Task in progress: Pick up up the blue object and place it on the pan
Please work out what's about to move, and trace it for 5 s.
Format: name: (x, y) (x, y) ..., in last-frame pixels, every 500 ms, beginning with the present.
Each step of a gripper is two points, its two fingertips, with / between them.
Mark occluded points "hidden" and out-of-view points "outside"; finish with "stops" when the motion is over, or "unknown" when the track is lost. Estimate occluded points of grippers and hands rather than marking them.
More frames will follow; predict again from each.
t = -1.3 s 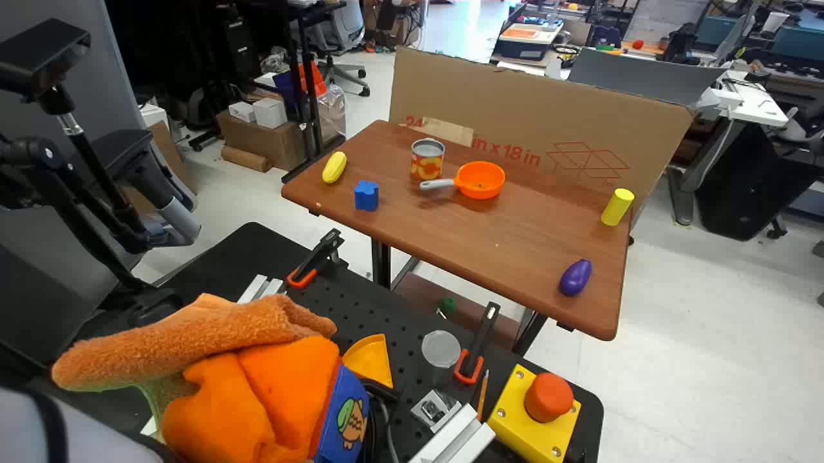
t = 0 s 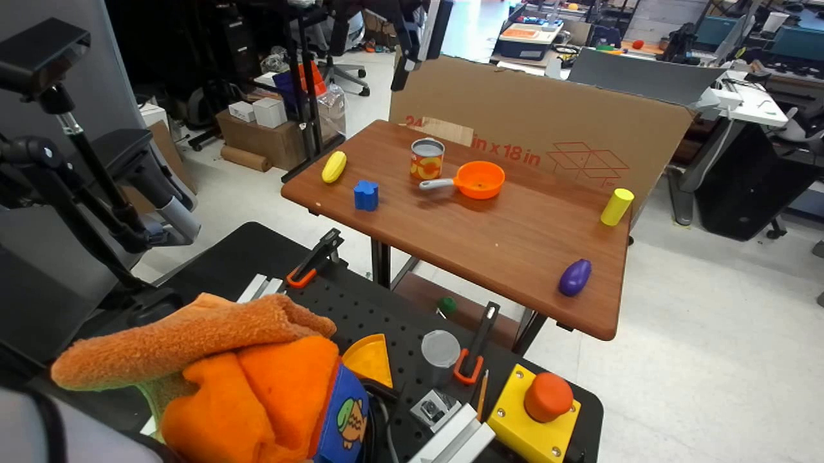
blue block: (366, 195) (366, 195) (366, 195) (366, 195) (361, 191) (365, 149) (430, 88) (478, 95) (495, 130) (487, 158) (483, 173)
gripper: (396, 90)/(339, 59) (401, 148)/(349, 125) (408, 184)/(361, 169) (389, 203)/(345, 190) (375, 203)/(351, 197) (370, 162)/(351, 155) (441, 96)/(422, 87) (493, 105)/(476, 95) (507, 143)/(492, 135) (496, 171)/(483, 163) (496, 177)/(477, 167)

